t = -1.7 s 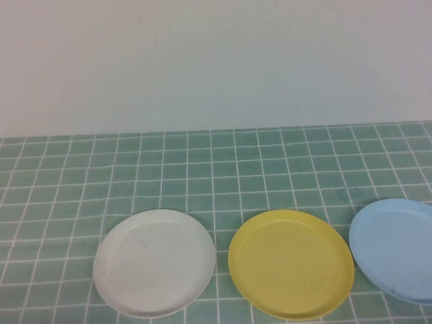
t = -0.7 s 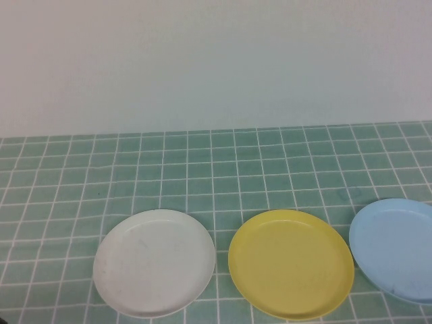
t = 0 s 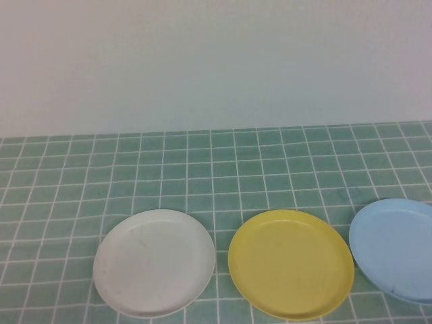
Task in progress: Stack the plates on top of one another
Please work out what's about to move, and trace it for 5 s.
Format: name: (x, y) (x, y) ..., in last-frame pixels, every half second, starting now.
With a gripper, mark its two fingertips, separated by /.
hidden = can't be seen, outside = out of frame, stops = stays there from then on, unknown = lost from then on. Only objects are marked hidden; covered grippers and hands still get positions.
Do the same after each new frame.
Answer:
robot's left gripper: outside outside outside outside outside (6, 242)/(6, 241) (71, 236)/(71, 236) (55, 224)/(55, 224) (60, 255)/(70, 251) (84, 261)/(95, 256) (85, 262)/(93, 258)

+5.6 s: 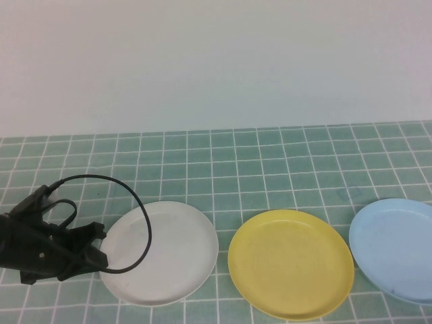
white plate: (159, 253) (176, 215) (213, 217) (262, 246) (292, 263) stops
robot's left gripper: (88, 262)/(88, 262) (92, 221)/(92, 221) (182, 202)/(182, 202) (213, 231)/(213, 231) (207, 234)/(223, 233) (215, 194)/(215, 194) (180, 173)/(180, 173) (158, 175)/(158, 175) (79, 115)/(79, 115) outside outside

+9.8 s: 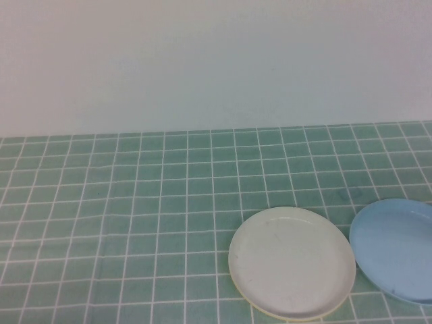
light blue plate: (412, 251) (412, 251) (411, 246) (375, 191) (311, 222) (295, 246) (292, 260) stops
robot's right gripper: outside outside outside outside (356, 210)/(357, 210) (353, 238)/(355, 237) (349, 236)/(359, 233) (396, 146)/(397, 146) (417, 103)/(417, 103) outside outside

